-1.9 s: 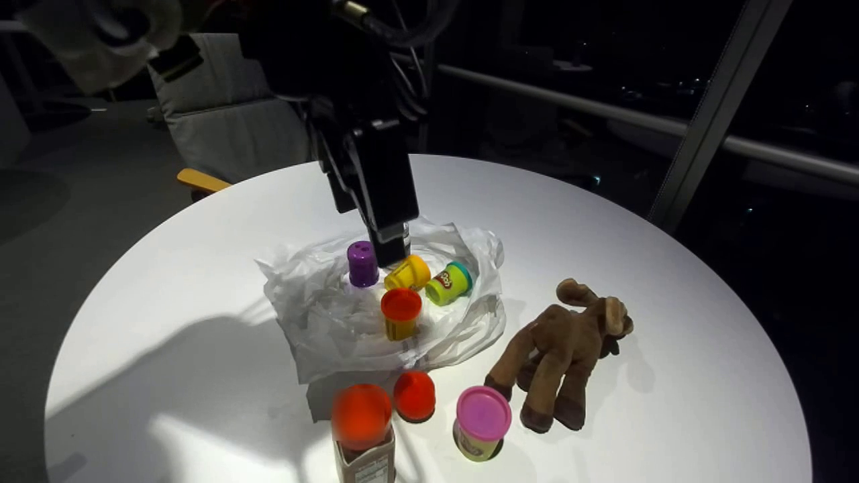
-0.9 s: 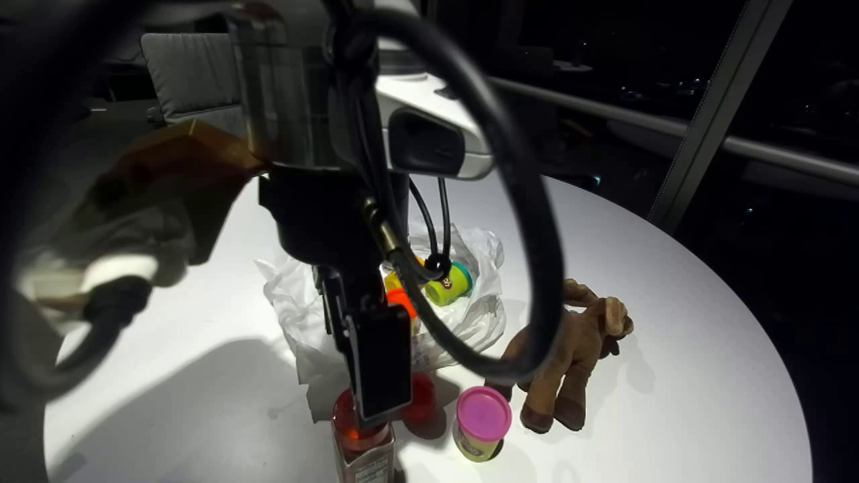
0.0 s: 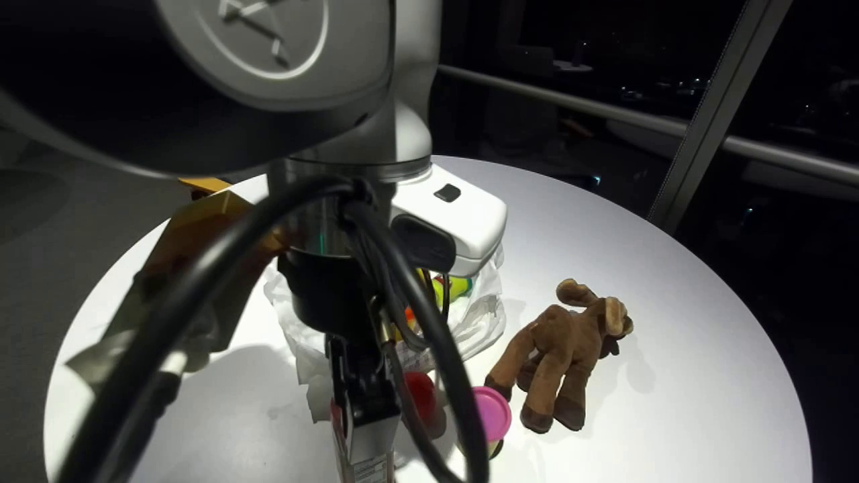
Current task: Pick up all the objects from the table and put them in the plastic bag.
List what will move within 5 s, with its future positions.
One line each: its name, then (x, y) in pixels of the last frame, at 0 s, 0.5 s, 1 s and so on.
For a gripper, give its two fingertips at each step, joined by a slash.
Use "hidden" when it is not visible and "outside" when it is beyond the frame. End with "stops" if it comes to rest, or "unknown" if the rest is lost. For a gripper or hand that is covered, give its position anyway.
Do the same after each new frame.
spice bottle with red cap: (364, 443) (374, 424) (374, 298) (362, 251) (355, 254) (358, 261) stops
gripper: (364, 457)/(350, 406) (376, 450)/(363, 402) (377, 306)/(358, 277) (357, 205)/(339, 190) (355, 263)/(342, 245) (355, 259)/(345, 241) (382, 243)/(358, 211) (428, 310)/(405, 262) (487, 390)/(462, 320) (506, 439)/(482, 356) (495, 471)/(477, 384)

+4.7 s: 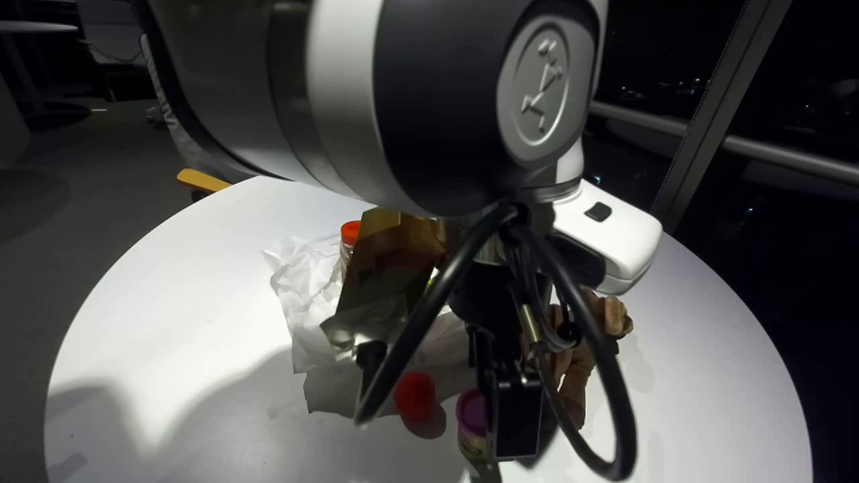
spice bottle with red cap: (358, 260) (358, 260) (358, 260) (358, 260) (358, 260) (358, 260) (368, 250) stops
Play-Doh tub with pink lid: (482, 424) (484, 421) (485, 418) (483, 406) (420, 268) (355, 271) (364, 266) (365, 273) (364, 282) (362, 288) (362, 288)
gripper: (502, 454)/(480, 369) (498, 471)/(480, 386) (499, 461)/(489, 409) (509, 443)/(499, 397) (447, 291)/(435, 261) (367, 284)/(359, 263) (380, 282)/(372, 262) (379, 279)/(373, 258) (375, 292)/(364, 251) (422, 254)/(403, 212) (408, 314)/(391, 259)

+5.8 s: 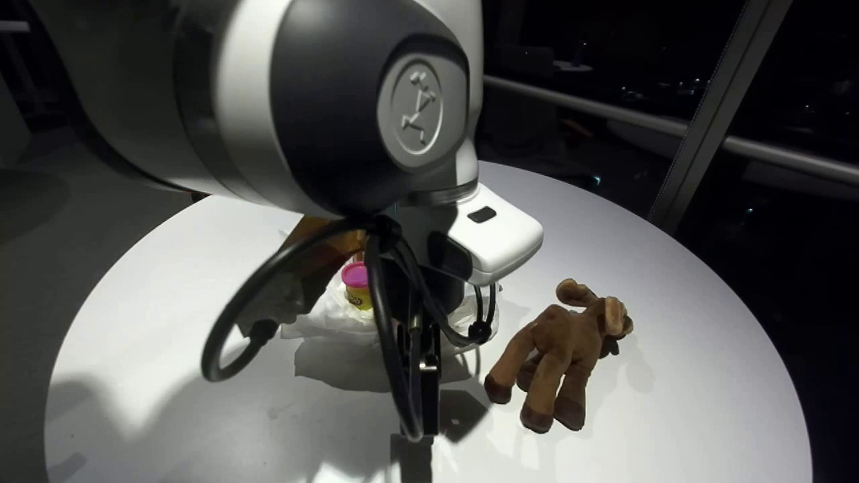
red ball: hidden hidden (413, 395) (402, 392) (395, 391) (391, 386) (393, 391) (394, 398) (399, 388) (417, 308) (433, 254)
gripper: (422, 437)/(419, 362) (430, 426)/(428, 357) (425, 426)/(430, 369) (434, 410)/(436, 393) (427, 418)/(429, 398) (405, 432)/(412, 371) (385, 423)/(395, 354) (385, 412)/(391, 374) (382, 439)/(391, 394) (419, 338)/(418, 302) (434, 274)/(429, 249)

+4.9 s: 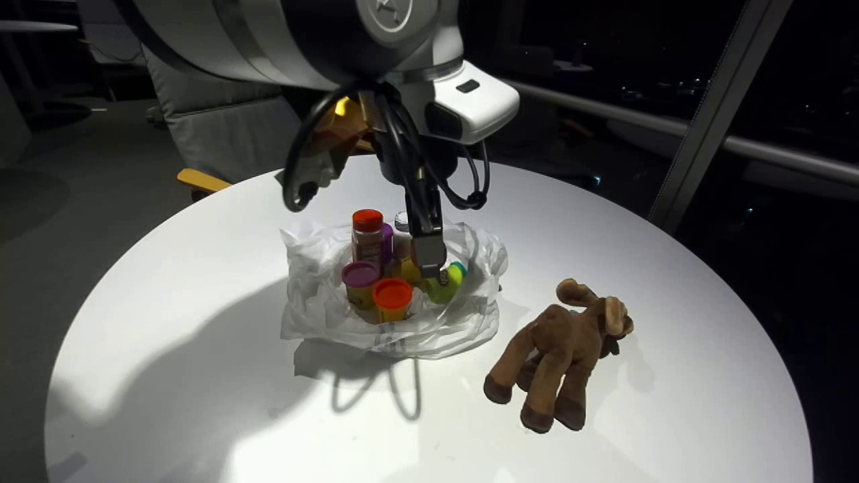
red ball: (429, 250) (441, 267) (447, 309) stops
brown plush moose: (564, 349) (564, 349) (564, 349) (564, 349) (564, 349) (564, 348) (564, 302) (565, 255) (525, 181) (389, 160) (336, 203)
gripper: (431, 276)/(427, 249) (446, 285)/(440, 260) (494, 282)/(479, 233) (566, 306)/(532, 248) (553, 342)/(515, 287) (590, 371)/(549, 327) (579, 365)/(566, 350) (621, 322)/(612, 314) (529, 170)/(521, 165) (365, 125)/(360, 121) (330, 204)/(325, 199)

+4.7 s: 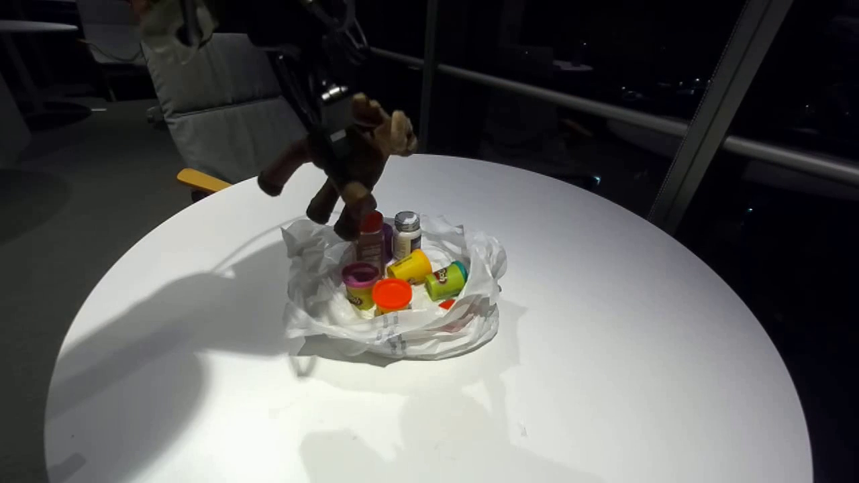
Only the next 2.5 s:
brown plush moose: (345, 160) (334, 220) (354, 219) (370, 235) (374, 252) (373, 252)
gripper: (343, 153)/(338, 149) (333, 215)/(329, 210) (357, 215)/(352, 210) (374, 231)/(357, 214) (386, 228)/(349, 195) (425, 175)/(379, 149)

